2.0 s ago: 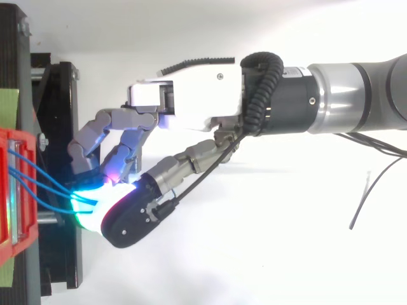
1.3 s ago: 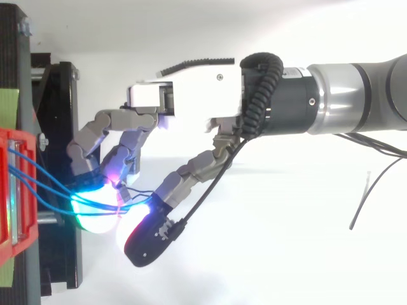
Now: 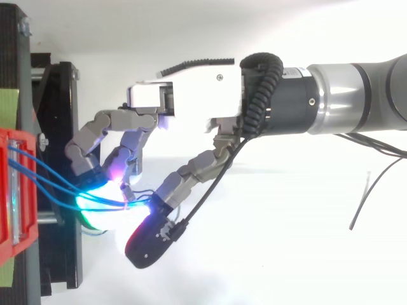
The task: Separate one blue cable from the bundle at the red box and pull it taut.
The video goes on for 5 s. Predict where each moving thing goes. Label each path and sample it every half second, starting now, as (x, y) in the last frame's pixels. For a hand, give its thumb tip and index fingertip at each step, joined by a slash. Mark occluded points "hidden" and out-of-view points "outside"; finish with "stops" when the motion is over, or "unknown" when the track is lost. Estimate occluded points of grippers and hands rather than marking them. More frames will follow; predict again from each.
blue cable: (93, 210) (90, 214) (89, 215) (90, 219) (91, 221) (91, 221) (93, 220) (95, 222) (94, 223) (95, 225) (92, 230)
robot hand: (127, 257)/(106, 225) (116, 248)/(99, 226) (106, 239)/(95, 226) (113, 247)/(96, 227) (120, 254)/(99, 228) (124, 257)/(100, 228) (129, 258)/(100, 227) (141, 263)/(102, 228) (127, 253)/(97, 230) (137, 258)/(97, 229) (125, 247)/(98, 228)

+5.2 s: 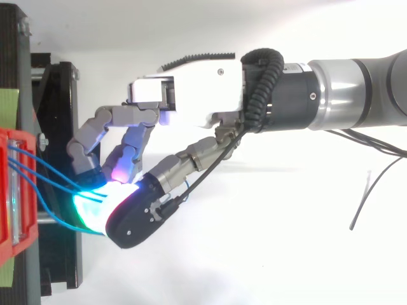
blue cable: (106, 196) (106, 194) (108, 186) (109, 183) (110, 180) (114, 179) (118, 180) (116, 182) (121, 187) (123, 190) (120, 189)
blue cable: (99, 201) (100, 201) (100, 190) (102, 186) (103, 183) (105, 189) (106, 197) (107, 186) (109, 188) (109, 193) (108, 191)
robot hand: (111, 236)/(97, 228) (128, 251)/(102, 226) (110, 224)/(102, 219) (115, 216)/(111, 210) (114, 210)/(113, 202) (132, 218)/(125, 201) (156, 230)/(140, 201) (137, 205)/(135, 198) (149, 221)/(135, 193) (155, 229)/(135, 195) (164, 232)/(139, 196)

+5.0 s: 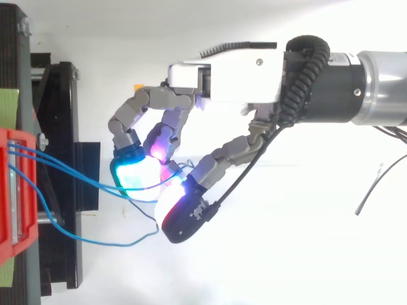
blue cable: (120, 189) (122, 189) (121, 190) (121, 190) (122, 188) (125, 187) (128, 186) (135, 188) (142, 189) (150, 187) (169, 181)
blue cable: (108, 191) (89, 210) (83, 204) (86, 205) (89, 205) (88, 205) (88, 205) (87, 203) (86, 201) stops
blue cable: (87, 234) (87, 235) (87, 234) (88, 234) (89, 233) (89, 232) (90, 231) (91, 229) (92, 226) stops
robot hand: (164, 232)/(139, 196) (149, 227)/(137, 198) (147, 225)/(134, 199) (143, 221)/(132, 198) (142, 220)/(132, 198) (145, 220)/(136, 198) (149, 220)/(139, 199) (157, 217)/(148, 202) (164, 214)/(156, 204) (176, 211)/(168, 203) (209, 209)/(203, 200)

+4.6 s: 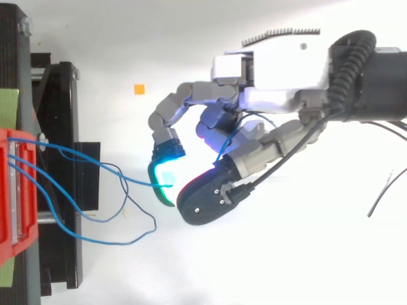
blue cable: (152, 185) (173, 180) (175, 166) (174, 173) stops
blue cable: (86, 200) (86, 199) (72, 218) stops
blue cable: (93, 224) (93, 224) (85, 229) stops
robot hand: (180, 211)/(171, 202) (217, 208)/(211, 200) (256, 202)/(244, 192) (262, 214)/(250, 196) (261, 217)/(249, 197) stops

